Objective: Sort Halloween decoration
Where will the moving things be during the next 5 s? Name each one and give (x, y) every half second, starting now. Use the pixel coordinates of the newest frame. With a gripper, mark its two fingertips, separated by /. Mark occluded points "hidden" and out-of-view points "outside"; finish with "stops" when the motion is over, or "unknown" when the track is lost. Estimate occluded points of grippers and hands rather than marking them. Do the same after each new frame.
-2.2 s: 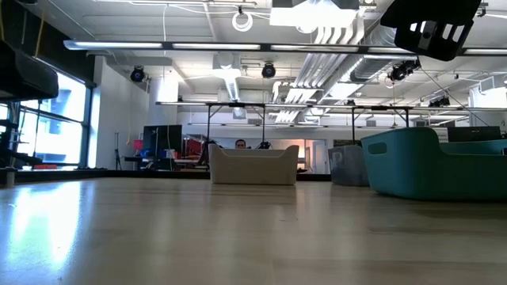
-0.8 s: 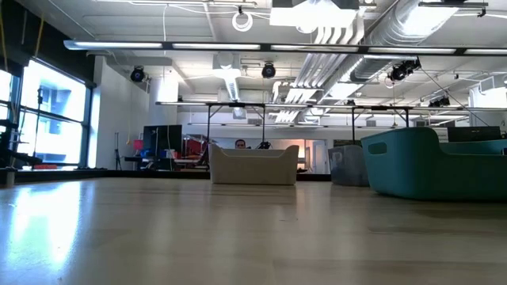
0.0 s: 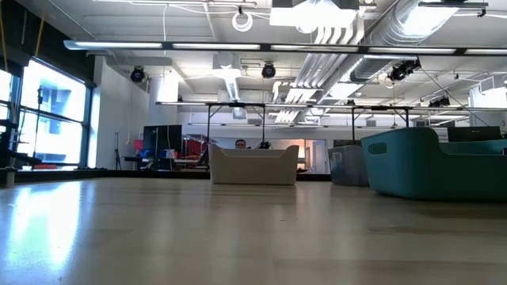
robot's left gripper: outside outside outside outside outside outside outside outside outside outside (101, 67)/(84, 63)
robot's right gripper: outside outside outside outside outside outside (444, 102)/(444, 102) (477, 169)/(477, 169) (467, 146)/(472, 151) (434, 52)/(437, 66) outside/(375, 5)

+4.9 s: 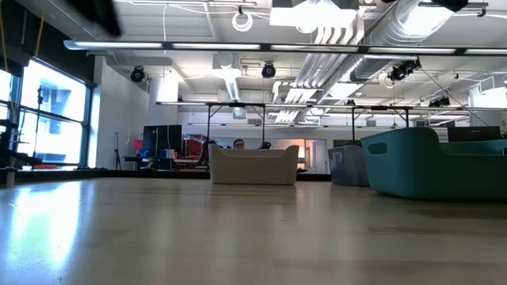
robot's left gripper: (129, 23)/(112, 7) outside outside outside outside outside outside outside (27, 187)/(27, 187) (107, 156)/(107, 156) (62, 138)/(57, 141)
robot's right gripper: outside/(385, 2) (326, 55)/(332, 65) (295, 95)/(302, 104) (288, 91)/(294, 99) (288, 89)/(294, 99) (290, 89)/(295, 98) (295, 84)/(299, 95) stops

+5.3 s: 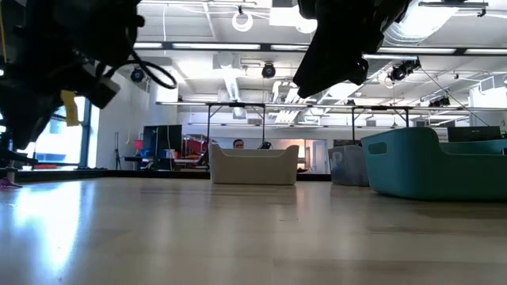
small purple decoration: (6, 184) (6, 184) (6, 184) (6, 184) (7, 184) (9, 184) (67, 160) (180, 65) (219, 4) (236, 18) (246, 24)
robot's left gripper: (34, 139)/(25, 145) (9, 166)/(2, 175) (3, 182)/outside (9, 184)/(1, 192) (2, 189)/(0, 192) outside (61, 164)/(61, 164) (176, 78)/(176, 78) (222, 10)/(222, 10) (240, 25)/(240, 25) (252, 25)/(252, 25)
robot's right gripper: (297, 84)/(300, 95) (295, 83)/(299, 94) (289, 76)/(293, 88) (287, 74)/(291, 86) (287, 74)/(291, 86) (287, 74)/(291, 86) (290, 72)/(294, 85) (300, 46)/(304, 57) (291, 65)/(296, 70) (265, 38)/(269, 45) (261, 21)/(261, 30)

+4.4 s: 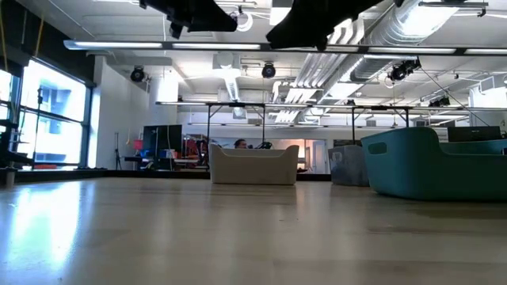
white plastic bin: (253, 165) (253, 165) (253, 165) (253, 165) (253, 165) (246, 165) (228, 164) (221, 164) stops
small purple decoration: (233, 19) (247, 16) (239, 55) (241, 115) hidden hidden hidden hidden hidden hidden hidden
robot's left gripper: (234, 27)/(234, 27) (251, 24)/(251, 24) (244, 57)/(244, 57) (243, 129)/(243, 129) (242, 131)/(245, 129) (240, 131)/(245, 129) (202, 140)/(207, 136) (184, 75)/(188, 69) (128, 84)/(129, 80) (101, 122)/(99, 117) (107, 113)/(102, 105)
robot's right gripper: (268, 40)/(272, 47) (261, 25)/(262, 33) (262, 28)/(263, 36) (264, 37)/(265, 43) (267, 46)/(268, 52) (268, 48)/(269, 54) (306, 103)/(308, 106) (323, 100)/(325, 103) (358, 22)/(358, 30) (390, 45)/(388, 51) (392, 48)/(389, 60)

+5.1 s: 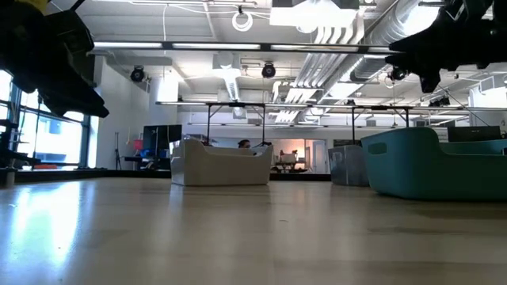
robot's left gripper: (108, 112)/(104, 103) (108, 112)/(104, 104) (108, 112)/(104, 104) (110, 111)/(106, 103) (111, 110)/(105, 103) (110, 110)/(105, 103) (111, 86)/(101, 81) outside outside outside outside
robot's right gripper: (389, 48)/(386, 60) (385, 62)/(382, 72) (380, 91)/(382, 101) (382, 85)/(383, 96) (383, 79)/(384, 91) stops

